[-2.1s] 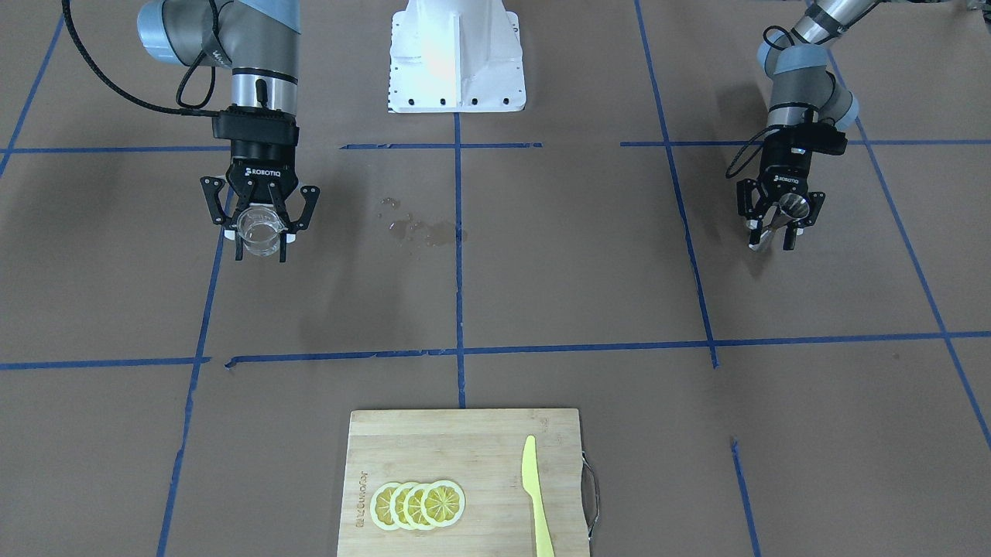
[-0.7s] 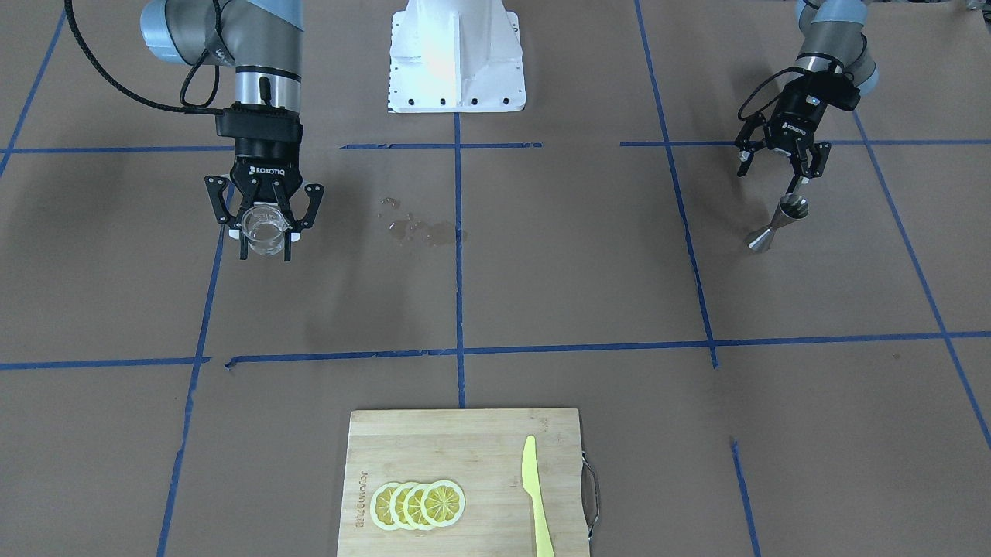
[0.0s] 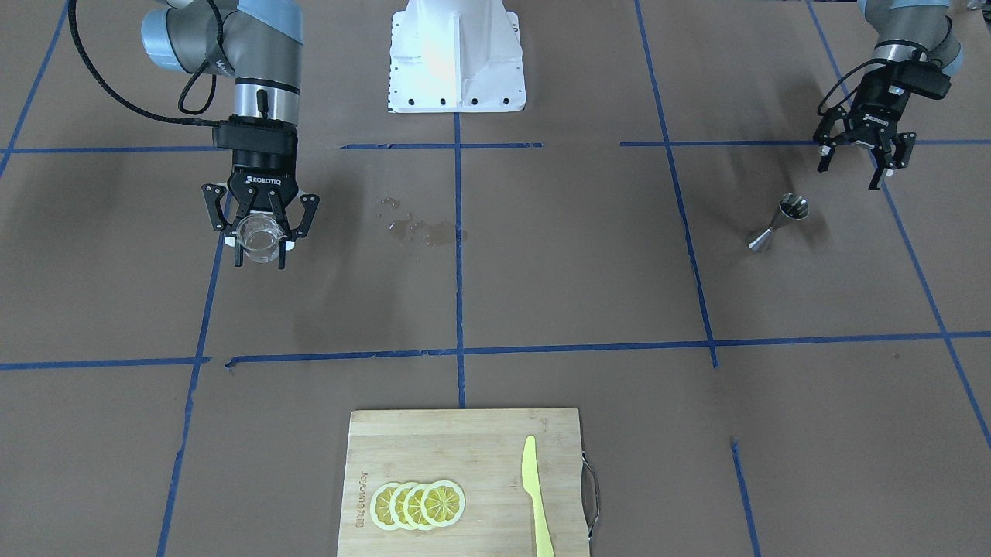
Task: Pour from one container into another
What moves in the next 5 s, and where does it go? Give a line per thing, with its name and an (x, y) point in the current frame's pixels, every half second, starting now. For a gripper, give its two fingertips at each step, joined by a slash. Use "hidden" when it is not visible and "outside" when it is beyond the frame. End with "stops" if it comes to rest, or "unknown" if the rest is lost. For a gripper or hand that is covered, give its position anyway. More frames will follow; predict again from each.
small clear glass cup: (260, 238) (255, 242) (247, 243) (237, 243) (228, 243) stops
robot's left gripper: (869, 190)/(820, 173) (928, 246)/(873, 235) outside/(957, 341) outside outside outside stops
robot's right gripper: (280, 266)/(243, 264) (276, 269)/(240, 266) (267, 269)/(233, 266) (261, 266)/(229, 265) (244, 268)/(213, 267) (241, 270)/(211, 268) (245, 268)/(215, 268) (245, 268)/(215, 268) (260, 257)/(205, 257) (249, 228)/(194, 231) (236, 195)/(180, 200)

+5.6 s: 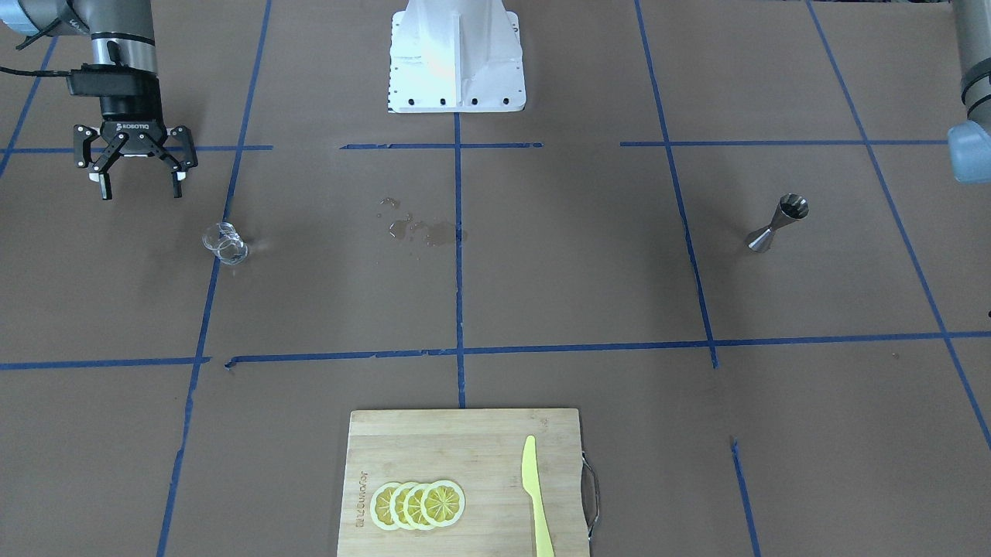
robot's right gripper: (178, 198)/(113, 200) (110, 247)/(34, 250) (13, 320)/outside outside outside outside outside outside outside outside outside

